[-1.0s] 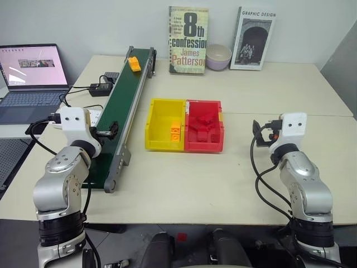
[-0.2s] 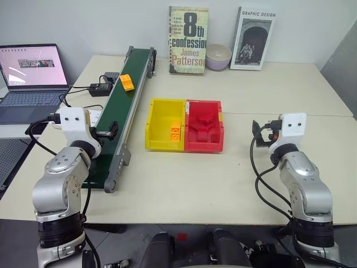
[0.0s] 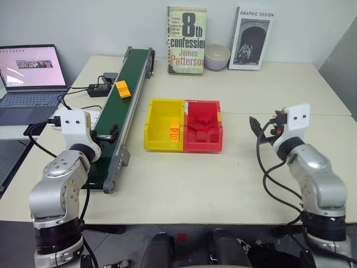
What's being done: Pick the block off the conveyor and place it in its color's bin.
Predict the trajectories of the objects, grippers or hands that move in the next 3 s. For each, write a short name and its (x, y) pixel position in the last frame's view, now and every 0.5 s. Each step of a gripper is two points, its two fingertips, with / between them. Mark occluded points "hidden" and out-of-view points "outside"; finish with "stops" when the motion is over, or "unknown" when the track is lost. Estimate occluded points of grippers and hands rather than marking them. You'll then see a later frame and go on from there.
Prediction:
orange toy block: (123, 89) (117, 104) (112, 120) (101, 134) (99, 135) (109, 110) (158, 106)
left gripper: (116, 126)/(86, 125) (112, 126)/(83, 126) (120, 127)/(94, 130) (110, 130)/(94, 134) (108, 131)/(92, 135) (121, 109)/(106, 109) (172, 109)/(163, 103)
right gripper: (250, 117)/(277, 111) (215, 126)/(224, 105) (205, 136)/(212, 112) (205, 142)/(211, 118) (206, 140)/(213, 116) (207, 136)/(217, 113) (206, 137)/(220, 114)

